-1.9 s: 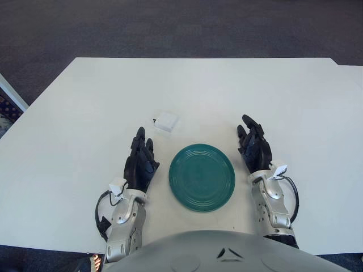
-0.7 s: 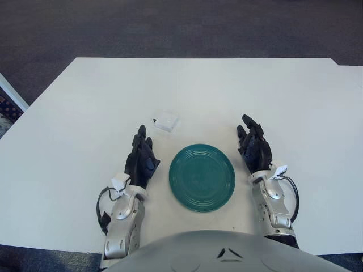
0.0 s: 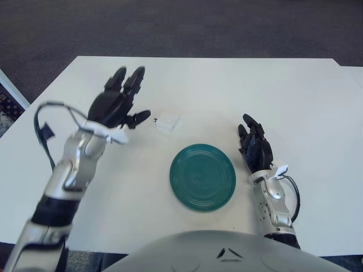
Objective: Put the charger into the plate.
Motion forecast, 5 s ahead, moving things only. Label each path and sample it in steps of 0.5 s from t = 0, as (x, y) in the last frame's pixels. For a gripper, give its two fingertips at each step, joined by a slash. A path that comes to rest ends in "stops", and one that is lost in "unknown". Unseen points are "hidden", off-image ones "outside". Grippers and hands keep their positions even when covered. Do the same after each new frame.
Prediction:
left gripper: (150, 113)/(143, 67) (164, 116)/(172, 75) (161, 130)/(173, 97) (165, 150)/(188, 110) (163, 152)/(187, 111) (165, 147)/(186, 109) (164, 143)/(183, 107) (163, 141)/(180, 107) (166, 141)/(181, 110) (177, 142)/(189, 117) (177, 139)/(189, 117)
right gripper: (240, 125)/(244, 115) (239, 124)/(243, 114) (238, 126)/(243, 116) (239, 127)/(244, 117) (239, 127)/(244, 117) (238, 127)/(243, 117) (238, 128)/(242, 118) (238, 128)/(241, 118) (238, 130)/(240, 119) (238, 132)/(241, 122) (241, 135)/(244, 126)

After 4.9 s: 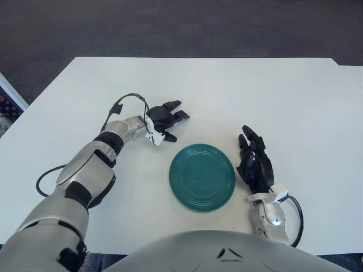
left gripper: (176, 140)/(189, 117) (177, 137)/(188, 114) (178, 135)/(186, 112) (180, 127)/(182, 113) (179, 121)/(181, 117) (180, 119)/(181, 116) (180, 119)/(181, 116) (180, 119)/(181, 115) (179, 118)/(181, 114) (180, 118)/(181, 114) (183, 117)/(185, 113)
right gripper: (240, 135)/(244, 126) (243, 136)/(246, 128) (245, 138)/(248, 130) (245, 136)/(249, 128) (245, 136)/(250, 128) (245, 135)/(250, 126) (245, 133)/(250, 125) (246, 132)/(251, 124) (247, 131)/(251, 123) stops

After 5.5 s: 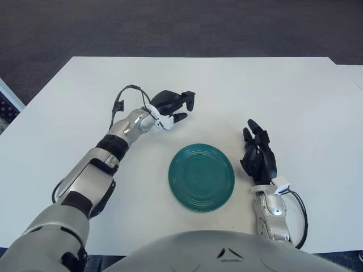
left gripper: (187, 114)/(190, 110) (186, 110)/(190, 107) (186, 105)/(189, 103) (180, 106)/(184, 87) (174, 106)/(178, 72) (168, 102)/(168, 65) (167, 124)/(179, 81) (159, 136)/(181, 92) (157, 140)/(183, 96) (151, 136)/(174, 94) (154, 137)/(176, 97)

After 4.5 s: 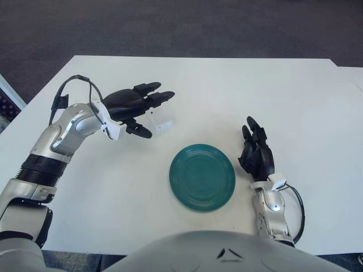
left gripper: (151, 136)/(174, 94) (154, 137)/(176, 97) (153, 143)/(175, 108) (151, 145)/(176, 114) (153, 144)/(178, 115) (156, 143)/(179, 115) (158, 143)/(179, 117) (161, 144)/(180, 120) (162, 144)/(180, 120) (164, 144)/(181, 120) (170, 140)/(181, 120)
right gripper: (244, 126)/(248, 117) (243, 125)/(248, 117) (243, 125)/(248, 116) (243, 124)/(248, 116) (244, 132)/(249, 123) (251, 144)/(254, 134) (252, 147)/(254, 135) (253, 148)/(253, 137) (253, 152)/(253, 141) (256, 152)/(258, 141) (260, 154)/(265, 143)

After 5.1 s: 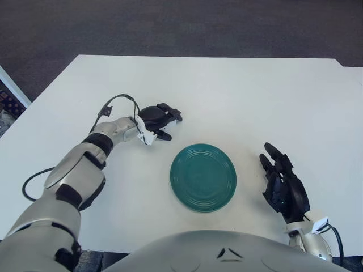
white charger: (166, 122) (162, 121) (159, 121) (157, 121) (155, 120) (152, 119) stops
left gripper: (171, 139)/(181, 120) (168, 131)/(179, 123) (165, 128)/(177, 124) (168, 123)/(179, 118) (173, 114)/(183, 110) (179, 106)/(187, 101) (187, 89)/(192, 73) (178, 83)/(175, 42) (165, 82)/(158, 41) (152, 94)/(143, 60) (141, 104)/(135, 69)
right gripper: (261, 155)/(266, 143) (267, 158)/(274, 146) (269, 158)/(277, 147) (269, 158)/(277, 147) (268, 157)/(277, 146) (267, 157)/(276, 146) (267, 156)/(275, 146) (258, 153)/(260, 144) (257, 152)/(260, 143) (255, 152)/(257, 143) (253, 150)/(255, 142)

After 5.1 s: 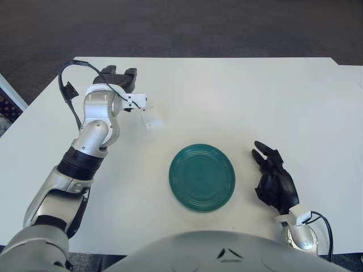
left gripper: (140, 105)/(134, 70) (149, 117)/(142, 91) (156, 112)/(143, 87) (160, 111)/(146, 86) (163, 111)/(148, 87) (166, 112)/(151, 87) (166, 112)/(152, 90) (167, 113)/(153, 92) (164, 112)/(154, 90) (161, 111)/(155, 88) (159, 109)/(153, 87)

